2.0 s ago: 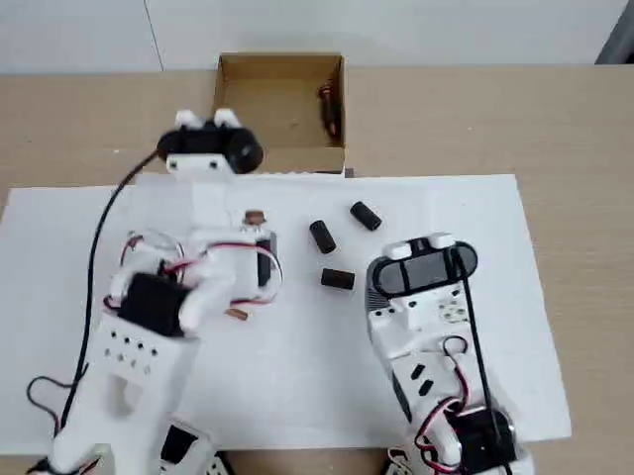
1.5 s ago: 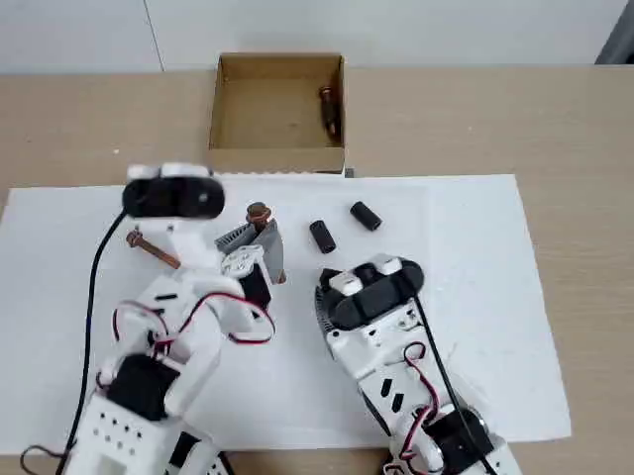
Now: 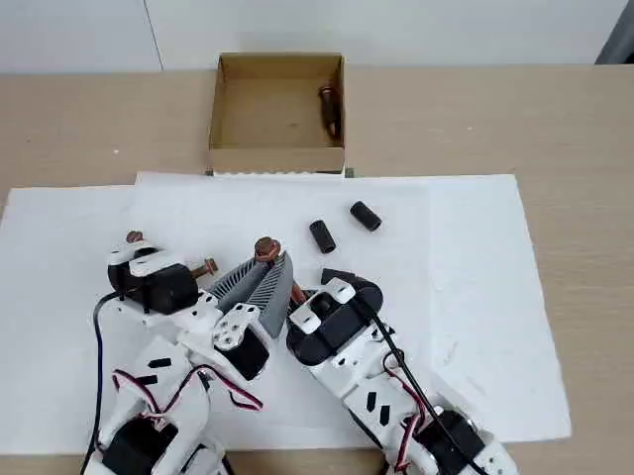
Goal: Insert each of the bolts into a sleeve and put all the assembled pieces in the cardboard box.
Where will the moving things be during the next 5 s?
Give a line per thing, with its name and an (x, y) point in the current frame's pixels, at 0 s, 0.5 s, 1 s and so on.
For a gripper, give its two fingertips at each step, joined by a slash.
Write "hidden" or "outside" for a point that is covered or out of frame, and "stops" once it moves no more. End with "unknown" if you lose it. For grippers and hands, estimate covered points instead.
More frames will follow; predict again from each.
copper-coloured bolt: (283, 273) (277, 271) (282, 273) (298, 311) (302, 312) (309, 315) (305, 313) (306, 316) (342, 291) (351, 248) hidden
black sleeve: (305, 308) (303, 309) (304, 309) (302, 312) (303, 313) (308, 314) (305, 313) hidden (350, 287) (351, 251) hidden
left gripper: (262, 256)/(286, 251) (255, 253)/(279, 248) (260, 256)/(285, 251) (277, 290)/(300, 291) (282, 292)/(305, 294) (288, 285)/(319, 293) (283, 278)/(317, 289) (266, 267)/(308, 284) (204, 259)/(219, 260) (194, 262)/(204, 260) (198, 263)/(208, 261)
right gripper: (290, 307)/(310, 291) (287, 306)/(306, 291) (288, 306)/(307, 291) (287, 308)/(306, 292) (288, 308)/(307, 292) (293, 307)/(313, 290) (290, 307)/(310, 291) (287, 307)/(307, 292) (321, 286)/(343, 276) (332, 250)/(355, 241) (324, 179)/(346, 171)

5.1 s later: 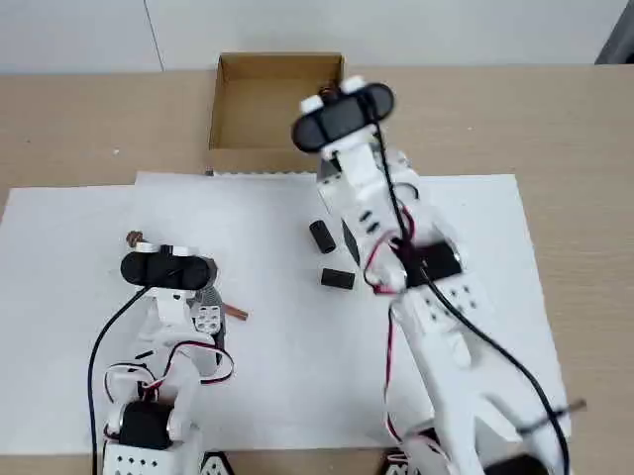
right gripper: (322, 163)/(344, 155) (300, 111)/(321, 103) (294, 120)/(314, 109) (291, 122)/(314, 107) (290, 118)/(318, 101) (303, 124)/(330, 110) (323, 159)/(349, 145) (342, 195)/(369, 180) (350, 211)/(376, 197) (350, 216)/(376, 201) (351, 221)/(376, 205)

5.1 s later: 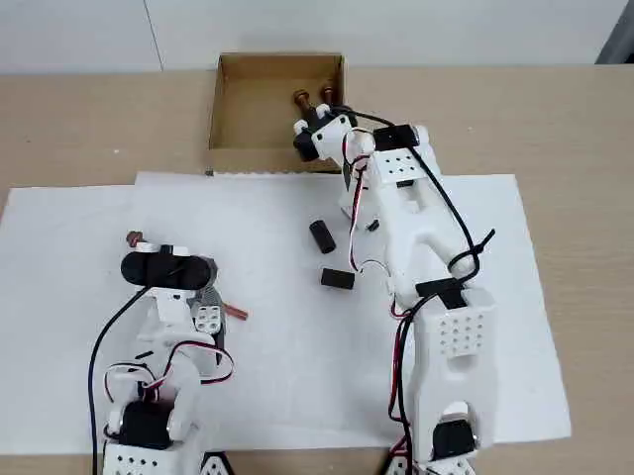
left gripper: (199, 263)/(209, 261) (199, 263)/(209, 261) (199, 263)/(209, 261) (199, 263)/(208, 261) (194, 260)/(204, 258) (181, 257)/(192, 252) (168, 253)/(180, 246) (153, 254)/(169, 242) (137, 258)/(158, 239) (140, 256)/(165, 237) (137, 263)/(160, 243)
right gripper: (352, 222)/(376, 206) (358, 221)/(375, 208) (351, 209)/(369, 198) (367, 198)/(387, 190) (395, 231)/(416, 225) (418, 255)/(439, 251) (441, 279)/(462, 277) (449, 289)/(470, 287) stops

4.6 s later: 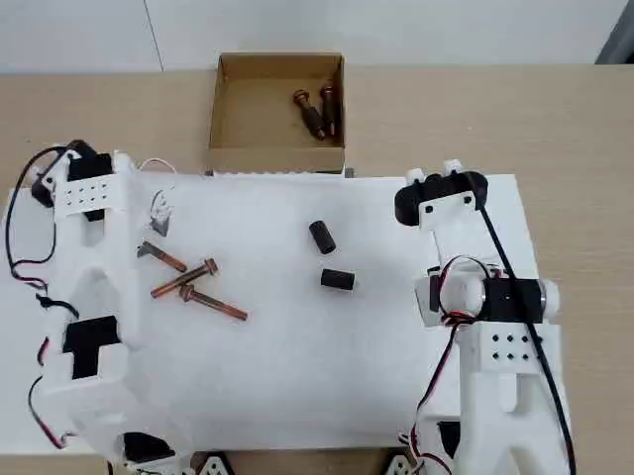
copper-coloured bolt: (157, 251) (157, 252) (163, 248) (171, 241) (178, 234) (183, 222) (198, 223) (229, 242) (246, 240) (265, 250) (268, 252)
black sleeve: hidden hidden hidden hidden (462, 265) hidden hidden (318, 274) (291, 287) stops
left gripper: (139, 257)/(164, 237) (137, 264)/(160, 244) (143, 253)/(162, 236) (151, 236)/(167, 223) (159, 219)/(173, 211) (168, 208)/(185, 201) (183, 211)/(202, 205) (208, 233)/(230, 225) (224, 232)/(248, 222) (243, 240)/(268, 232) (246, 243)/(271, 235)
right gripper: (446, 286)/(468, 284) (447, 286)/(468, 284) (447, 283)/(470, 281) (448, 280)/(472, 276) (445, 276)/(470, 272) (421, 272)/(445, 267) (376, 272)/(399, 265) (305, 281)/(329, 270) (277, 292)/(302, 276) stops

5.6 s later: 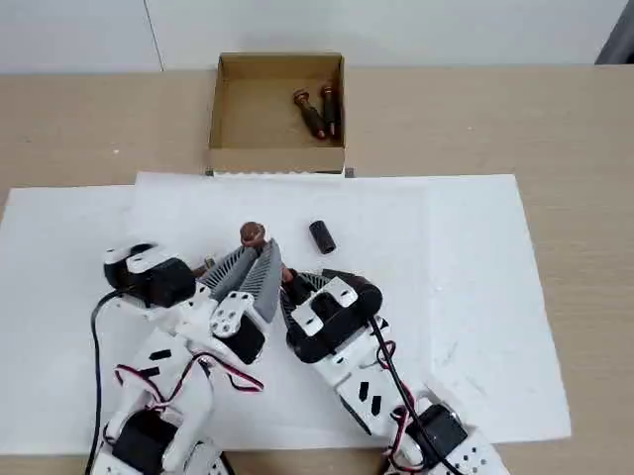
copper-coloured bolt: (270, 255) (291, 284) (293, 286) (297, 289) (315, 285) (355, 270) (385, 241) (372, 173) hidden hidden hidden
black sleeve: (296, 287) (297, 289) (293, 287) (297, 289) (315, 285) (355, 270) (384, 243) (371, 180) hidden hidden hidden
left gripper: (249, 245)/(273, 238) (269, 270)/(293, 267) (272, 272)/(311, 278) (257, 262)/(301, 269) (237, 256)/(277, 263) (211, 257)/(235, 259) (191, 258)/(202, 256) stops
right gripper: (281, 290)/(305, 274) (282, 291)/(305, 274) (280, 291)/(303, 274) (283, 290)/(306, 274) (301, 283)/(324, 269) (340, 265)/(364, 257) (368, 238)/(394, 235) (345, 175)/(372, 168) (308, 129)/(330, 120) (291, 130)/(311, 117) (286, 133)/(310, 116)

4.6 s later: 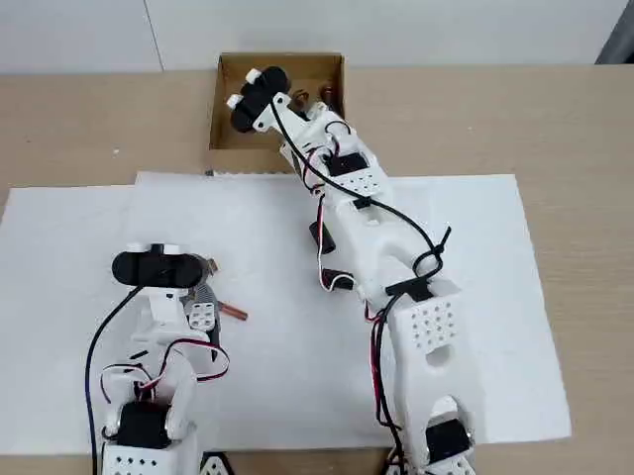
right gripper: (288, 133)/(308, 119) (285, 134)/(311, 116) (295, 157)/(321, 142) (305, 181)/(330, 168) (313, 211)/(336, 197) (318, 245)/(340, 228) (323, 268)/(342, 248) (325, 275)/(340, 252) (327, 282)/(339, 256) (326, 289)/(337, 261) (326, 294)/(336, 265)

